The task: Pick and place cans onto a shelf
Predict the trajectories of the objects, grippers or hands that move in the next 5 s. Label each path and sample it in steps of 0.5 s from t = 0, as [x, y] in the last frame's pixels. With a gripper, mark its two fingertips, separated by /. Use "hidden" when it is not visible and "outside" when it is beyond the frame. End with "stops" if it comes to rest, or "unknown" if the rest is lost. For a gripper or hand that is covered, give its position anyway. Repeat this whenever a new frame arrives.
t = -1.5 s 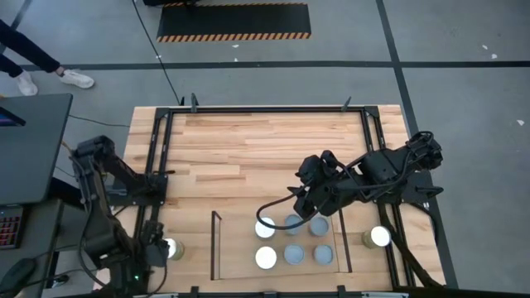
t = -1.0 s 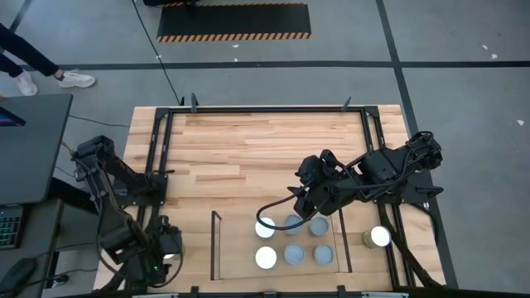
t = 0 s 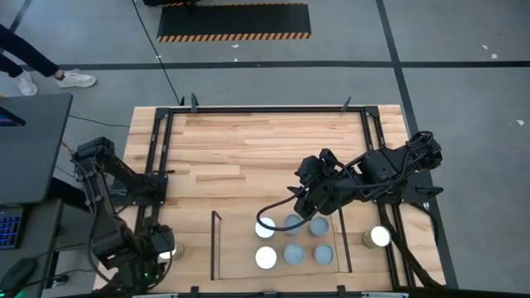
green can with silver lid: [172, 249] [172, 249] [172, 249] [177, 248] [179, 248] [174, 246] [180, 239] [204, 226] [232, 234] [237, 231] hidden
robot's left gripper: [164, 241]/[167, 265] [163, 241]/[165, 264] [163, 241]/[164, 263] [168, 240]/[170, 262] [177, 239]/[177, 261] [175, 246]/[174, 265] [173, 234]/[163, 255] [203, 211]/[195, 234] [236, 222]/[226, 243] [242, 220]/[229, 237] [245, 214]/[233, 230]
robot's right gripper: [288, 188]/[295, 174] [288, 185]/[295, 172] [287, 185]/[294, 172] [285, 186]/[293, 173] [285, 186]/[292, 173] [285, 188]/[292, 175] [284, 186]/[291, 172] [284, 185]/[291, 172] [286, 193]/[293, 181] [290, 201]/[297, 189] [294, 205]/[300, 192]

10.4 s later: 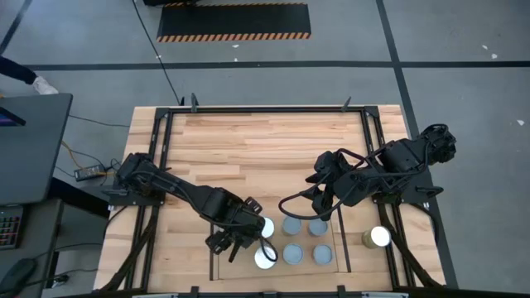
robot's left gripper: [250, 224]/[234, 241] [251, 219]/[239, 239] [245, 218]/[234, 237] [243, 222]/[232, 242] [239, 210]/[228, 229] [245, 204]/[235, 223] [246, 204]/[237, 223] [241, 203]/[231, 222] [242, 202]/[232, 221] [245, 205]/[236, 226] [247, 196]/[244, 222]
robot's right gripper: [300, 194]/[306, 181] [300, 194]/[306, 182] [302, 197]/[307, 185] [302, 197]/[307, 185] [301, 197]/[307, 185] [301, 197]/[307, 185] [301, 197]/[307, 185] [301, 197]/[307, 184] [301, 197]/[307, 184] [302, 197]/[307, 183] [312, 211]/[314, 195]

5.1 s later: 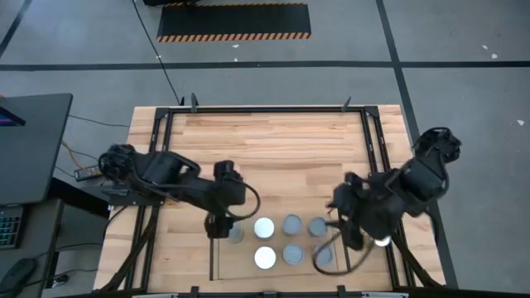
green can with silver lid: [377, 238] hidden hidden [377, 238] [377, 238] [377, 238] hidden hidden hidden [277, 161] [264, 167]
robot's left gripper: [246, 192]/[244, 219] [244, 182]/[248, 209] [243, 175]/[247, 202] [249, 165]/[257, 190] [253, 158]/[263, 182] [253, 163]/[262, 188] [253, 162]/[261, 187] [252, 162]/[259, 188] [234, 163]/[240, 188] [220, 161]/[224, 188] [220, 161]/[223, 188]
robot's right gripper: [322, 221]/[323, 205] [364, 250]/[366, 231] [379, 252]/[381, 227] [384, 244]/[382, 220] [381, 249]/[379, 226] [380, 246]/[379, 224] [380, 241]/[381, 223] [369, 203]/[375, 187] [324, 171]/[336, 159] [272, 165]/[286, 157] [259, 171]/[275, 164]

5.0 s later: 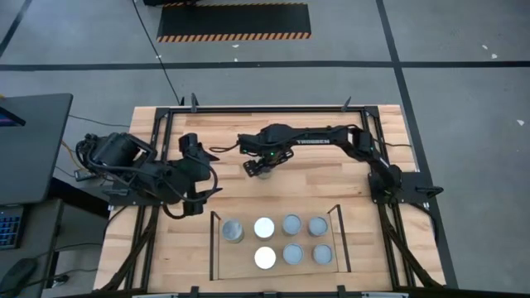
robot's left gripper: [220, 161]/[223, 188] [220, 161]/[222, 189] [219, 162]/[222, 190] [233, 154]/[239, 181] [269, 152]/[272, 174] [263, 151]/[270, 170] [269, 150]/[272, 169] [269, 153]/[271, 170] [264, 155]/[268, 171] stops
robot's right gripper: [259, 171]/[275, 164] [256, 169]/[273, 162] [258, 152]/[276, 145] [294, 129]/[312, 120] [325, 140]/[340, 126] [337, 142]/[348, 123] [337, 141]/[349, 123] [332, 136]/[345, 120] stops

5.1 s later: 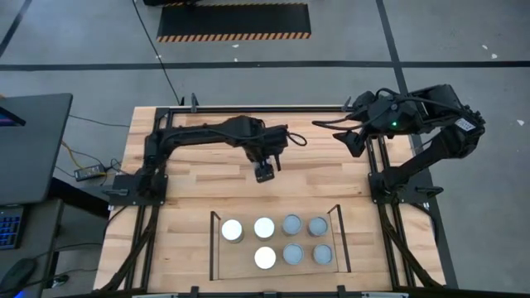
green can with silver lid: [262, 166] [255, 214] [242, 254] [235, 266] hidden hidden hidden hidden hidden hidden hidden
robot's left gripper: [263, 156]/[267, 172] [252, 195]/[257, 215] [236, 240]/[235, 266] [236, 253]/[235, 279] [234, 256]/[235, 280] [238, 252]/[240, 274] [236, 253]/[237, 276] [236, 252]/[237, 274] stops
robot's right gripper: [333, 136]/[346, 119] [334, 145]/[344, 125] [328, 148]/[341, 131] [307, 179]/[324, 162] [307, 191]/[323, 173] [309, 195]/[325, 177] [311, 199]/[326, 182] [310, 199]/[326, 182] [309, 200]/[325, 183] [309, 200]/[325, 183] [306, 198]/[321, 178]

